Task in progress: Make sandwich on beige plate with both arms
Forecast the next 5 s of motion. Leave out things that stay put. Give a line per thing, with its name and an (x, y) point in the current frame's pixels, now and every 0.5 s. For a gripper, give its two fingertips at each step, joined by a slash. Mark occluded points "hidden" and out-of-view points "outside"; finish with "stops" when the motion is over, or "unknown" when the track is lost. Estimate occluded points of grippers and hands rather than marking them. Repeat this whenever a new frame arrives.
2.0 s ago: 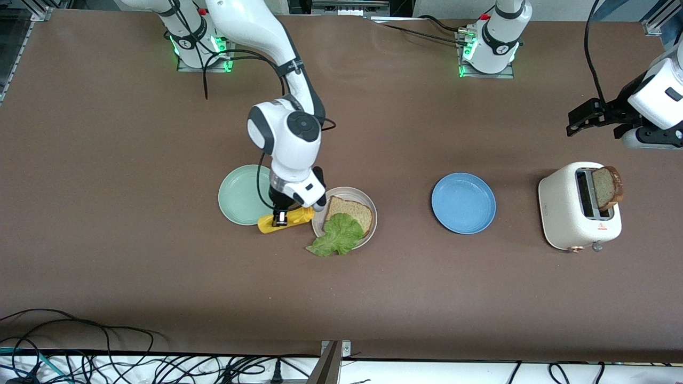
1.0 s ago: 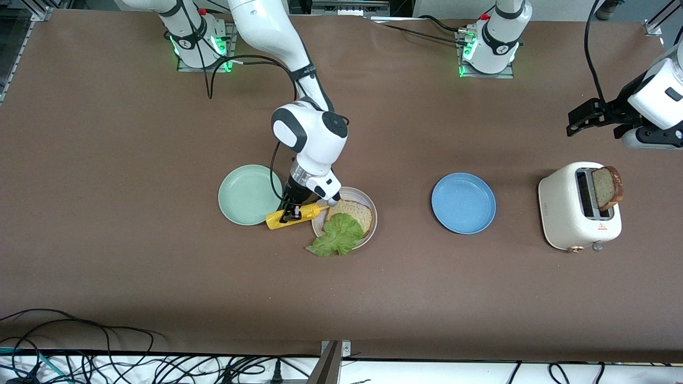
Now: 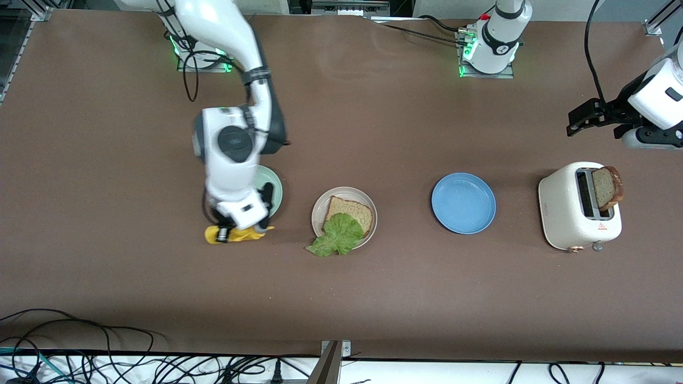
yellow mustard bottle: (236, 234) (179, 227) (142, 206) (144, 198) (145, 191) (148, 187) (151, 187) (154, 187) stops
slice of toast: (606, 188) (606, 188) (606, 188) (606, 188) (606, 188) (608, 188) (611, 189) (608, 188) (585, 184) (513, 178) (434, 184)
robot's left gripper: (570, 132)/(613, 134) (572, 132)/(615, 134) (602, 143)/(644, 142) (625, 181)/(664, 181) (601, 186)/(634, 187) (594, 186)/(618, 186) (607, 186)/(611, 186) (619, 180)/(623, 181) (600, 174)/(604, 175) (519, 169)/(522, 170) (443, 178)/(446, 180)
robot's right gripper: (225, 237)/(227, 230) (165, 229)/(167, 221) (148, 205)/(150, 198) (149, 191)/(150, 184) (149, 190)/(150, 183) (158, 189)/(159, 183) (161, 188)/(161, 185) (161, 192)/(163, 182) (155, 200)/(160, 174) (134, 201)/(141, 174) (104, 206)/(111, 177)

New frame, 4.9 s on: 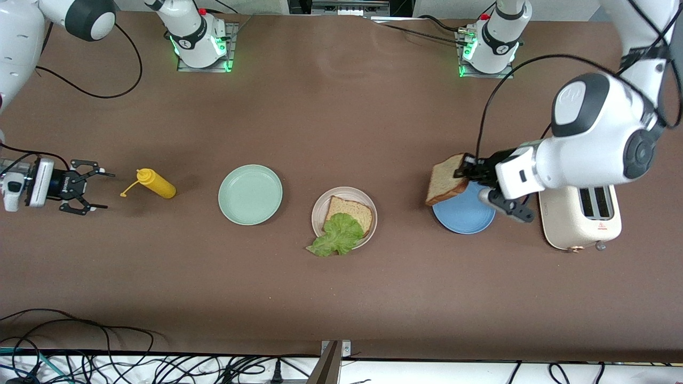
slice of toast: (447, 179) (381, 202) (362, 209) (354, 213) (352, 218) (358, 225) (365, 232) stops
robot's left gripper: (455, 173)/(458, 175) (386, 199)/(388, 200) (363, 205)/(364, 207) (360, 211)/(361, 212) (360, 211)/(364, 219) (362, 210)/(374, 228) (369, 206)/(384, 224) (386, 196)/(408, 213) (430, 194)/(460, 209) (480, 184)/(516, 198) (505, 178)/(542, 190)
robot's right gripper: (108, 204)/(115, 176) (91, 210)/(97, 179) (82, 212)/(90, 185) (98, 206)/(116, 186) (104, 192)/(138, 181) (98, 188)/(135, 187) (96, 186)/(133, 186) (77, 178)/(116, 179) stops

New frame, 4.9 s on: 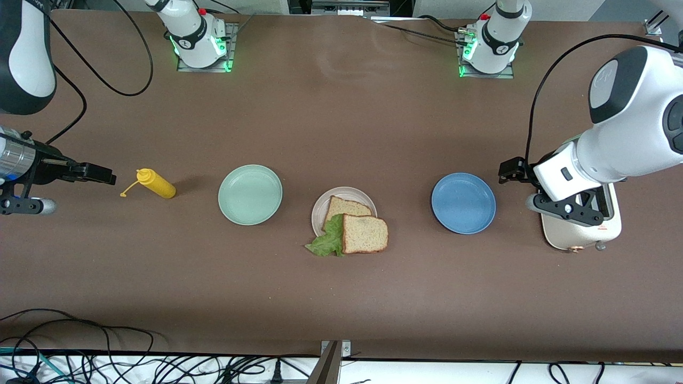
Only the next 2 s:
robot's left gripper: (502, 179)/(539, 191) (527, 170)/(567, 181) (531, 143)/(573, 149) (547, 122)/(590, 126) (545, 125)/(587, 128)

